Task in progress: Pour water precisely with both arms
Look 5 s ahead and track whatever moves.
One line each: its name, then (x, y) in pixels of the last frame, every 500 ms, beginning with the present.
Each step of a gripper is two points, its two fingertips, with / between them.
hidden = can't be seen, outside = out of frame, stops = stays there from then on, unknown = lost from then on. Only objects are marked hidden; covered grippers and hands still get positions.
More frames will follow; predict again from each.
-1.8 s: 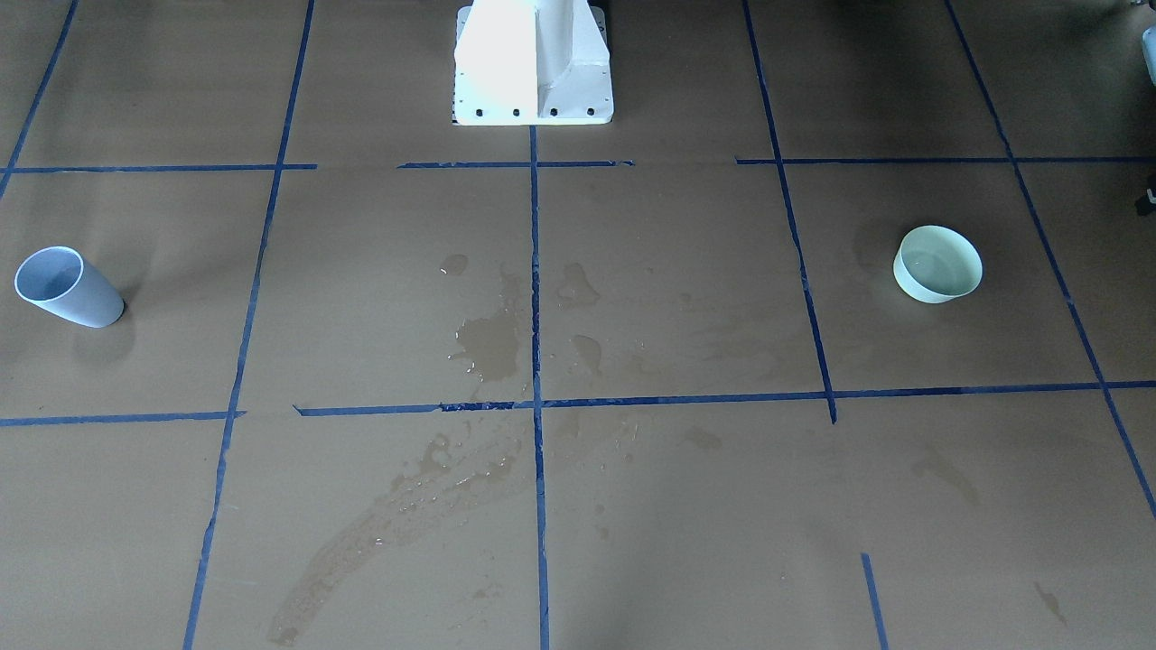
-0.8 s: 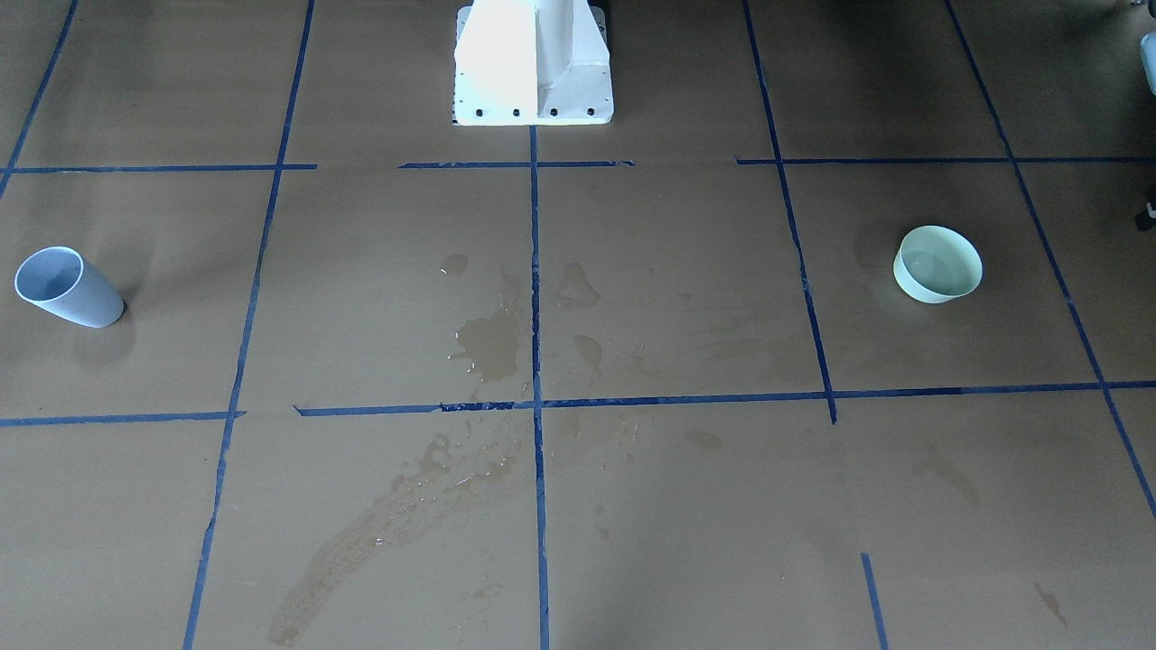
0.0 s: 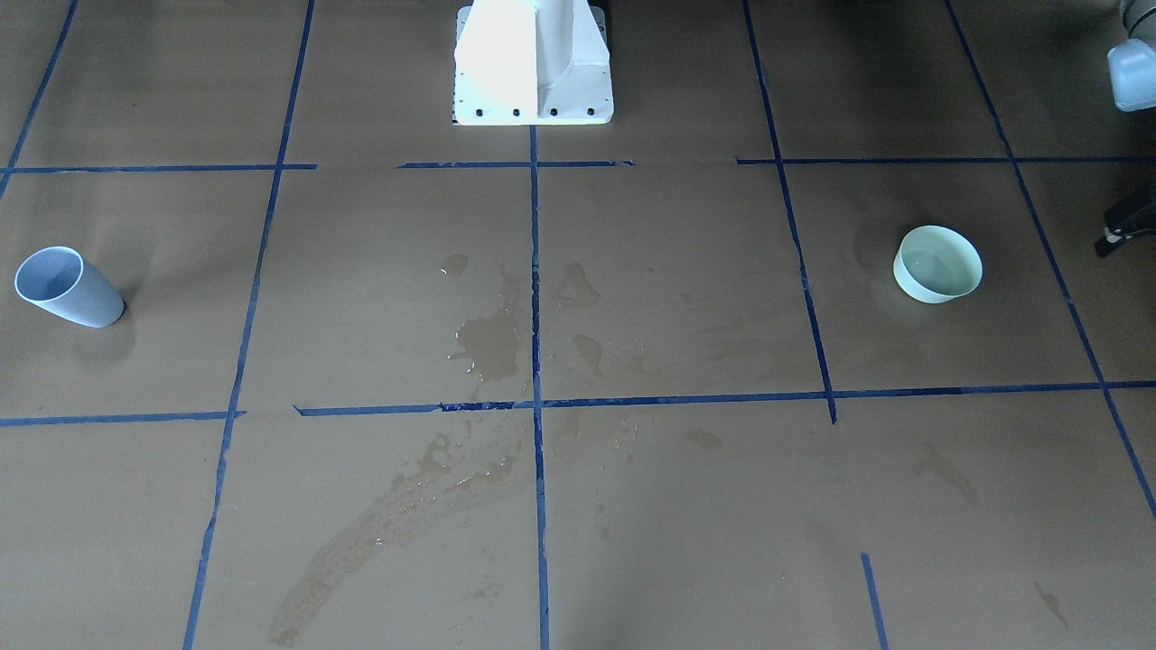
pale green bowl: (937, 264) (937, 264) (932, 264) (916, 265) (900, 266) (862, 273) (747, 287) (635, 289) (557, 293) (526, 296) (527, 299)
robot's left gripper: outside/(1101, 253) (1065, 267)/(1005, 263) (1001, 269)/(947, 264) (980, 270)/(945, 266) (945, 266)/(943, 266) (894, 283)/(893, 283) (781, 297)/(779, 297) (626, 285)/(624, 285) (570, 289)/(568, 289) (563, 301)/(559, 301) (609, 308)/(567, 311)

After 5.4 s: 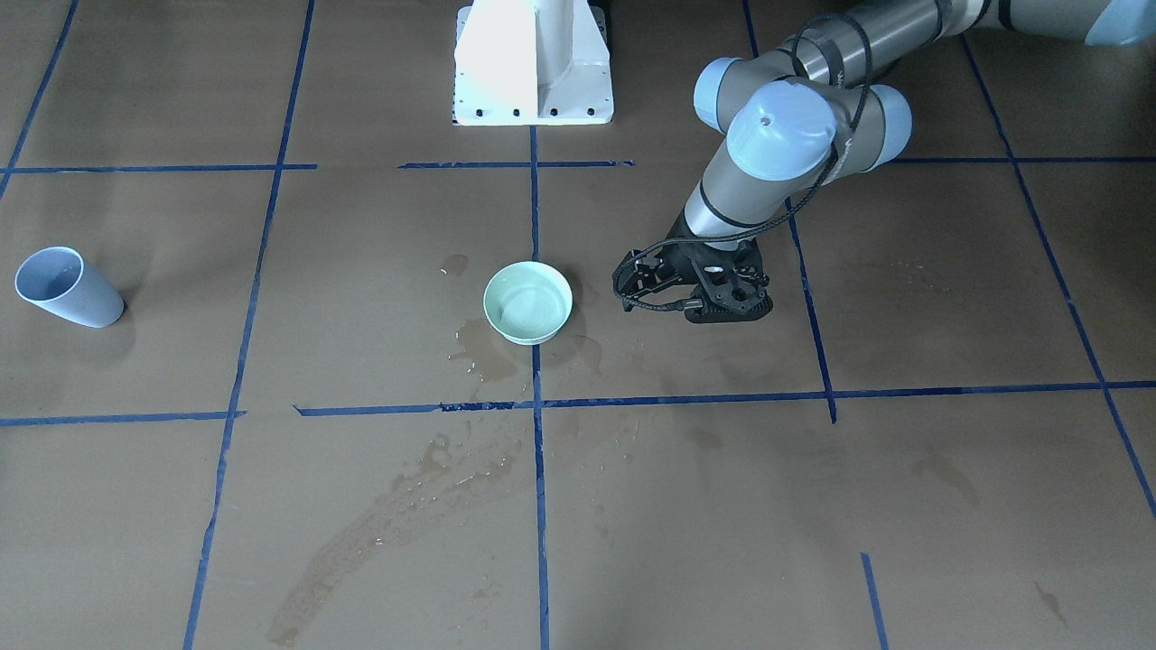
robot's right gripper: outside outside outside (60, 233)/outside (94, 225)/(24, 233) (108, 250)/(40, 258) (118, 269)/(50, 275) (118, 282)/(49, 287) (118, 292)/(48, 296) (119, 299)/(51, 303) (109, 304)/(50, 307)

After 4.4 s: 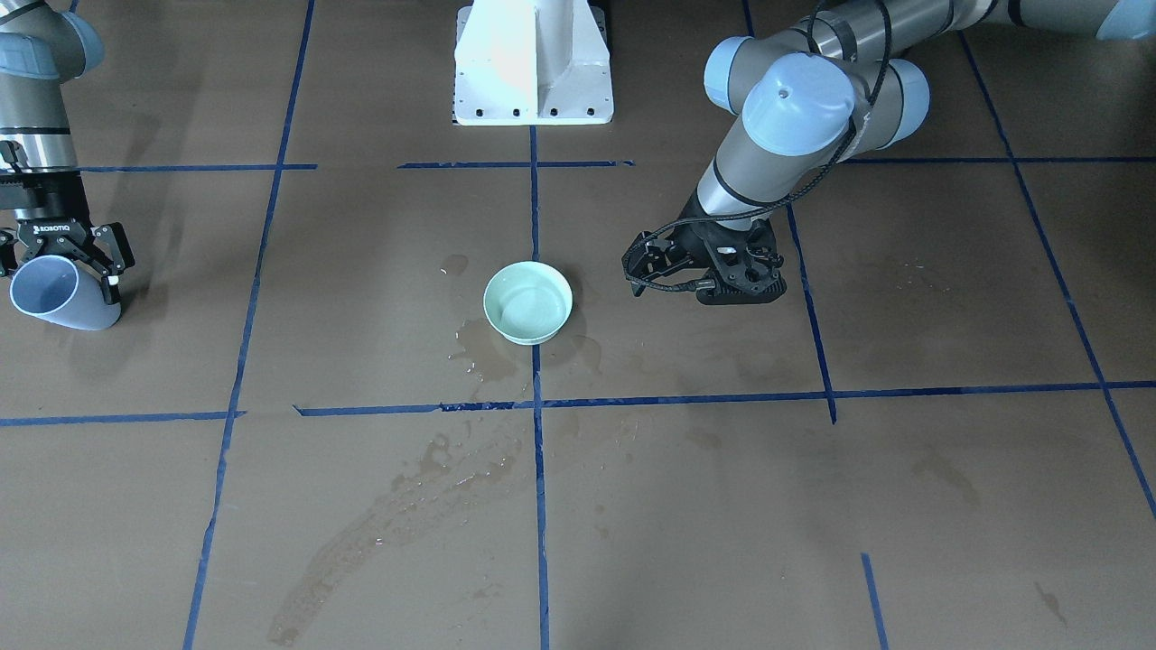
light blue cup: (63, 292) (60, 292) (71, 288) (131, 283) (226, 301) (325, 290) (425, 279) (436, 279) (442, 280) stops
robot's right gripper: (120, 298)/(51, 302) (111, 304)/(52, 307) (122, 296)/(59, 302) (178, 287)/(111, 299) (279, 305)/(214, 320) (373, 295)/(308, 306) (454, 289)/(399, 290) (462, 287)/(413, 286) (457, 288)/(419, 284) (459, 293)/(428, 287) (461, 293)/(436, 286)

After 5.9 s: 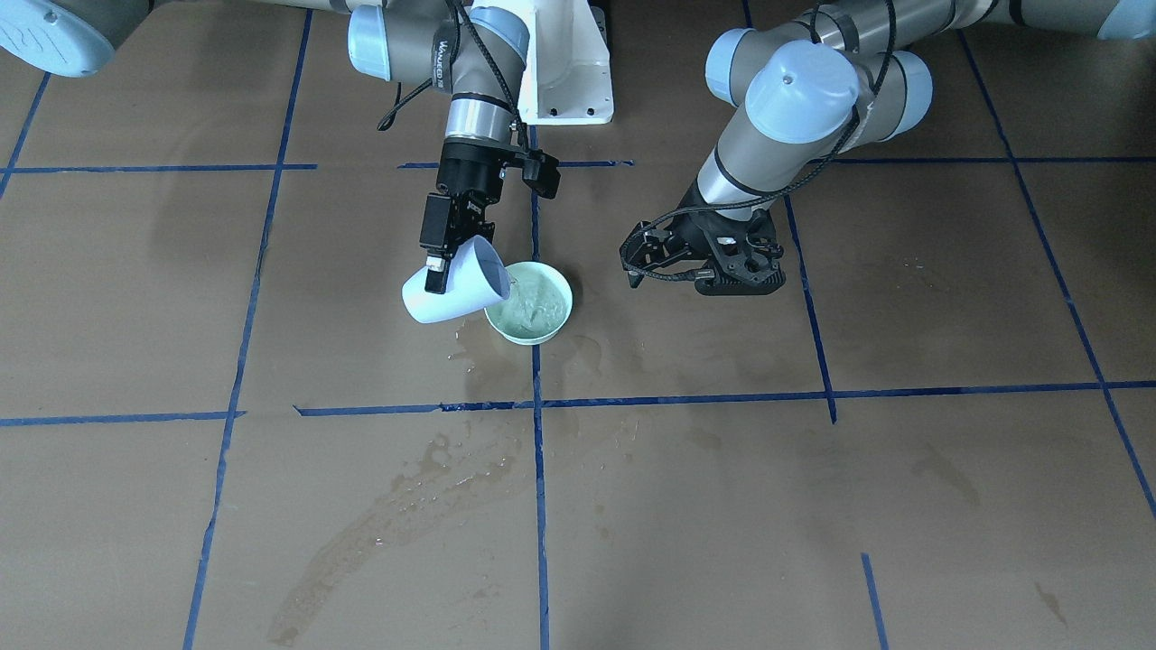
light blue cup: (455, 280) (455, 280) (458, 277) (462, 273) (466, 269) (473, 262) (412, 262) (348, 263) (269, 266) (170, 278) (127, 298)
robot's right gripper: (464, 291)/(440, 284) (463, 291)/(440, 284) (464, 291)/(440, 284) (467, 288)/(442, 281) (478, 281)/(444, 273) (492, 274)/(443, 271) (473, 265)/(412, 266) (410, 266)/(345, 267) (317, 280)/(253, 280) (217, 294)/(152, 293) (158, 332)/(92, 329)

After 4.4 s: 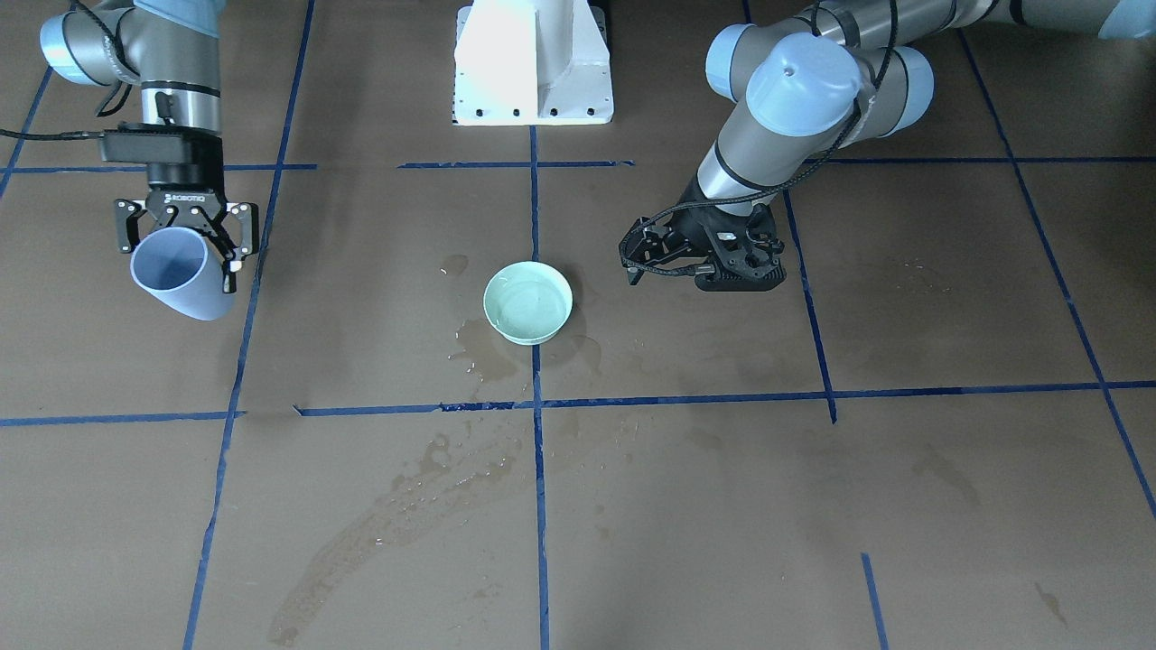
light blue cup: (181, 273) (138, 293) (96, 313) (53, 334) stops
robot's right gripper: (238, 286)/(173, 286) (172, 324)/(107, 322) (126, 339)/(61, 334) (105, 345)/(43, 343) (108, 345)/(47, 344) (114, 342)/(50, 343) (119, 337)/(46, 338) (107, 329)/(34, 330) (109, 318)/(38, 322) (101, 290)/(33, 299) (84, 255)/(19, 268)

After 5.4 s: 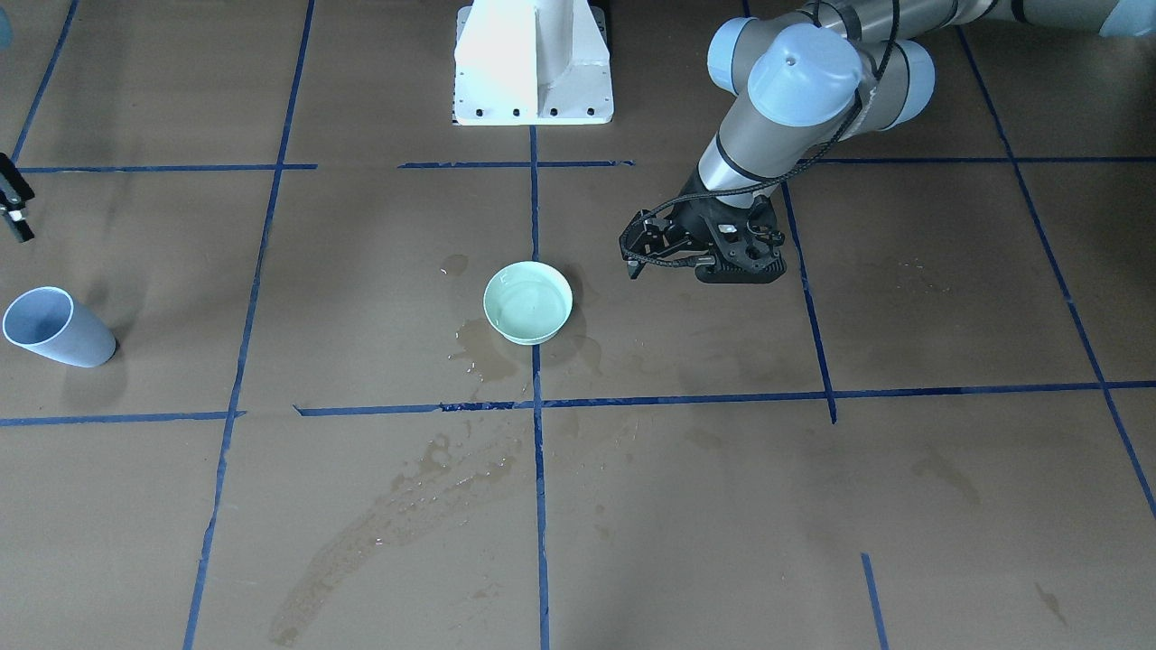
pale green bowl: (527, 302) (527, 302) (527, 302) (527, 302) (527, 302) (527, 302) (528, 302) (529, 303) (531, 303) (650, 313) (777, 324)
robot's left gripper: (696, 276)/(632, 275) (693, 278)/(629, 277) (674, 273)/(610, 274) (635, 271)/(572, 274) (608, 281)/(547, 288) (600, 290)/(541, 298) (581, 294)/(544, 299) (562, 298)/(561, 298) (568, 300)/(567, 300) (647, 311)/(646, 311) (797, 333)/(795, 333)
robot's right gripper: (35, 236)/outside outside outside outside outside stops

